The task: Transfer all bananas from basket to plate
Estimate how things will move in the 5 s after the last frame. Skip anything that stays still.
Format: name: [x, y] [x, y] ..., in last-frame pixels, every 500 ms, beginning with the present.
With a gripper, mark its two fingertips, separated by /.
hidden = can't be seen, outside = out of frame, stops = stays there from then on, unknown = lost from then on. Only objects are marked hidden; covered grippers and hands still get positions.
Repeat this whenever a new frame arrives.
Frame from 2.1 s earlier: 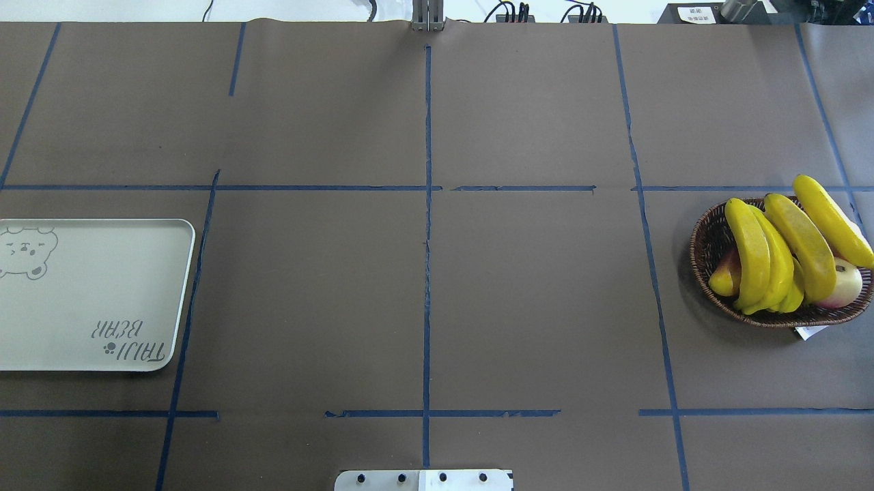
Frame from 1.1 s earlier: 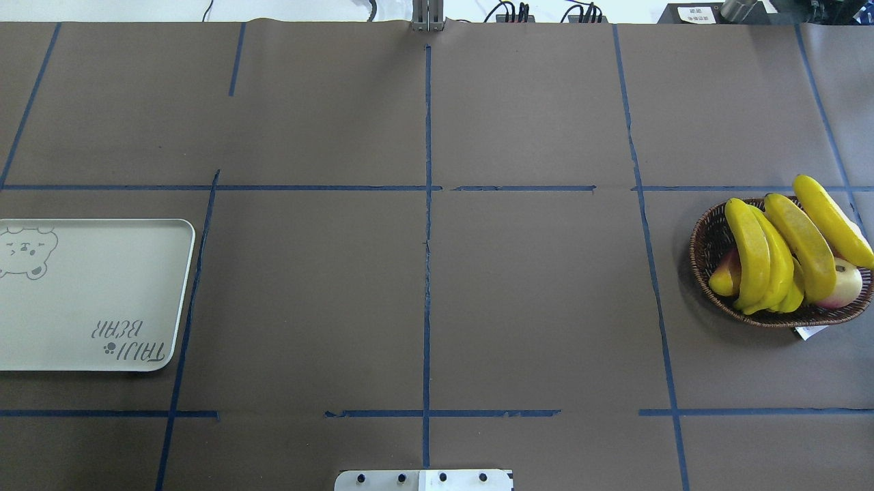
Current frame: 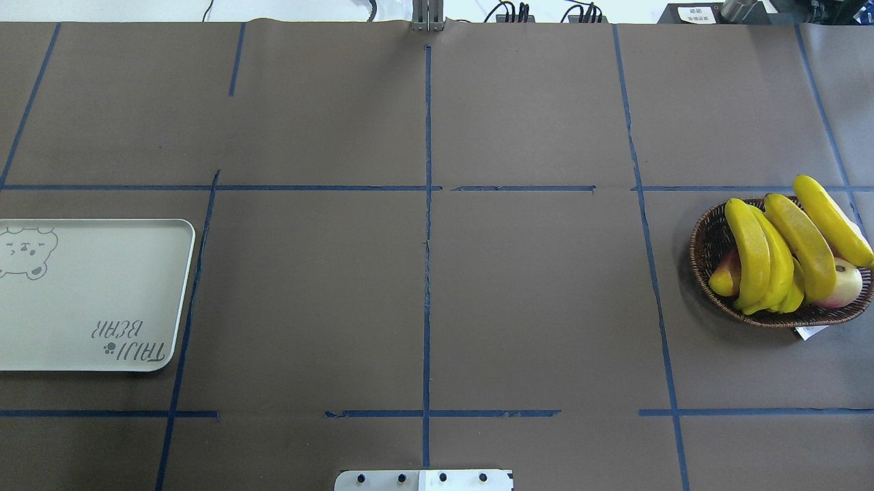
robot's right gripper: outside outside outside [859, 236]/outside [851, 241]/outside [846, 247]/[873, 233] [835, 247]/[861, 233] [830, 245]/[856, 231] stops

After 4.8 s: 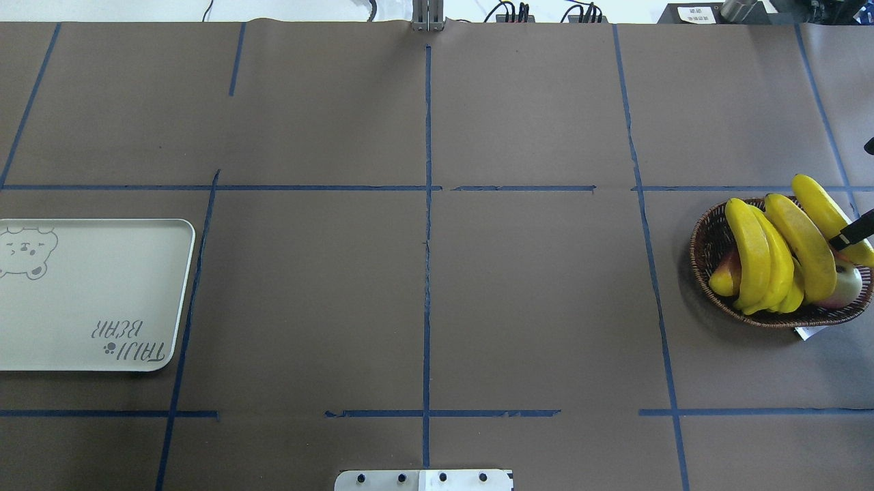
bright yellow banana: [833, 221] [837, 219] [842, 216] [853, 191] [775, 168] [696, 144] [614, 127] [518, 182] [467, 219] [424, 249] [410, 260]
robot's left gripper: outside outside outside outside outside outside outside [8, 127]/[54, 110] [131, 144]/[170, 114] [234, 160]/[267, 114] [336, 195]/[365, 144]
robot's right gripper: [833, 246]/[856, 233] [835, 245]/[851, 237] [836, 243]/[852, 234] [872, 218]/outside [858, 170]/[873, 162] [731, 128]/[749, 125] [595, 149]/[619, 149] [485, 214]/[513, 214] [417, 263]/[445, 261] [395, 284]/[423, 281] [381, 296]/[410, 292]

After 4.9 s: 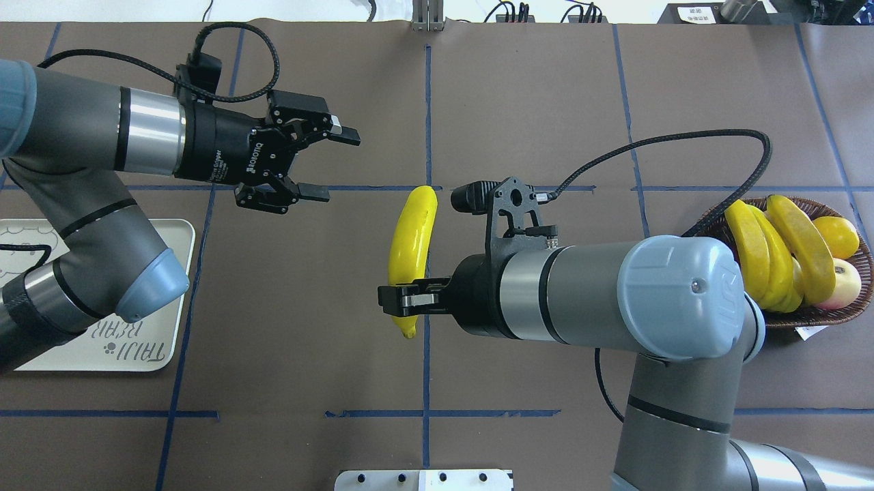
bright yellow banana: [411, 259] [406, 264] [403, 269] [402, 272] [401, 274] [400, 275] [384, 267] [341, 243] [259, 241] [157, 251] [56, 260]
robot's left gripper: [329, 193]/[358, 142] [366, 223]/[398, 174] [394, 251]/[426, 205] [402, 260]/[434, 214] [407, 257]/[432, 223] [414, 253]/[430, 232] [413, 254]/[428, 233] [376, 228]/[391, 207] [221, 212]/[236, 198] [85, 244]/[103, 237] [30, 248]/[53, 246]
robot's right gripper: [382, 295]/[411, 291] [378, 300]/[406, 296] [375, 304]/[404, 300] [374, 308]/[403, 304] [374, 309]/[403, 305] [372, 310]/[403, 305] [363, 312]/[424, 302] [383, 293]/[443, 285] [443, 260]/[498, 257] [495, 243]/[548, 242] [504, 239]/[556, 239]

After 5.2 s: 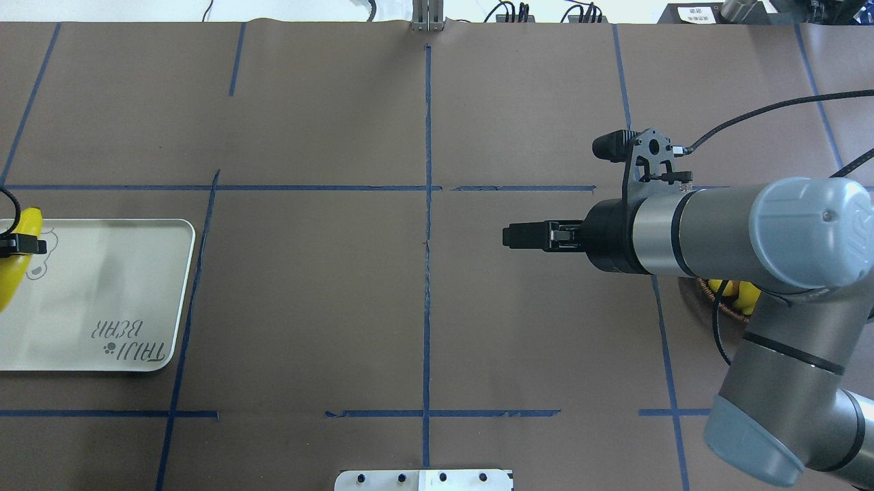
bright yellow banana: [12, 265] [6, 258] [0, 253] [3, 265] [12, 276] [26, 284] stops
robot's left gripper: [16, 249]/[42, 247] outside/[20, 249] outside/[8, 251] outside/[17, 253] outside/[32, 263] outside/[39, 266] outside/[48, 265] [5, 251]/[65, 248] [89, 251]/[146, 239] [131, 263]/[186, 247] [138, 262]/[192, 246]
robot's right gripper: [507, 236]/[559, 236] [530, 225]/[581, 228] [532, 224]/[584, 227] [534, 222]/[585, 225] [535, 220]/[587, 223] [536, 219]/[588, 222] [595, 189]/[647, 194] [696, 204]/[749, 200] [764, 226]/[818, 216] [794, 248]/[849, 238] [806, 262]/[859, 251]

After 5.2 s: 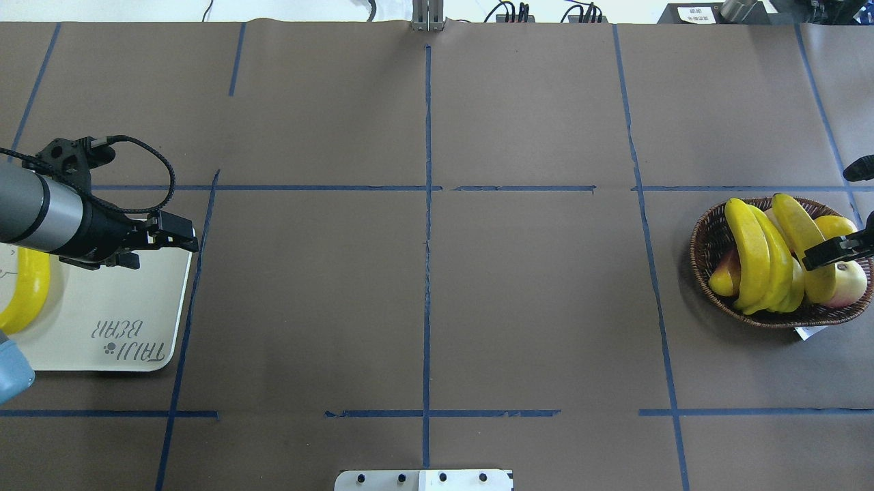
dark yellow banana: [810, 247] [809, 247] [808, 247] [808, 247] [809, 248] [811, 248] [824, 247] [839, 232] [791, 207] [669, 182] [581, 209]
robot's left gripper: [140, 261]/[194, 246] [140, 261]/[194, 246] [140, 262]/[194, 246] [141, 262]/[195, 247] [141, 262]/[195, 247] [141, 261]/[196, 246] [142, 262]/[196, 247] [144, 261]/[198, 246] [152, 258]/[205, 243] [213, 237]/[264, 213] [295, 228]/[337, 190]
robot's right gripper: [807, 264]/[859, 252] [799, 262]/[851, 249] [795, 261]/[846, 249] [794, 267]/[841, 255] [795, 268]/[837, 257] [801, 267]/[825, 260] [812, 262]/[835, 256] [853, 252]/outside [793, 216]/[815, 208] [659, 195]/[681, 191] [565, 220]/[588, 218]

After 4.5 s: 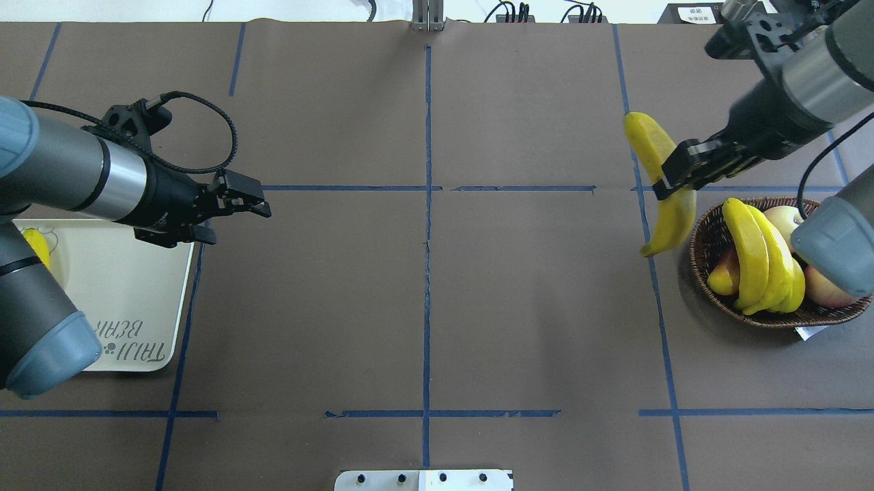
dark yellow banana: [666, 181] [579, 209] [526, 229] [484, 245] [471, 251] [470, 252] [470, 252] [472, 260] [474, 263] [464, 266] [452, 269]
robot's left gripper: [216, 237]/[266, 212] [296, 228]/[338, 189] [365, 230]/[402, 184] [401, 232]/[437, 183] [418, 228]/[454, 178] [433, 235]/[469, 186] [437, 235]/[471, 189] [449, 227]/[472, 198] [456, 222]/[470, 204] [455, 222]/[469, 205] [449, 225]/[463, 208]
robot's right gripper: [656, 195]/[678, 192] [563, 221]/[587, 219] [518, 241]/[543, 236] [473, 263]/[497, 257] [463, 266]/[488, 260] [462, 267]/[487, 261] [461, 267]/[486, 261] [461, 267]/[486, 261] [462, 267]/[487, 261] [454, 267]/[502, 255] [453, 264]/[512, 252]

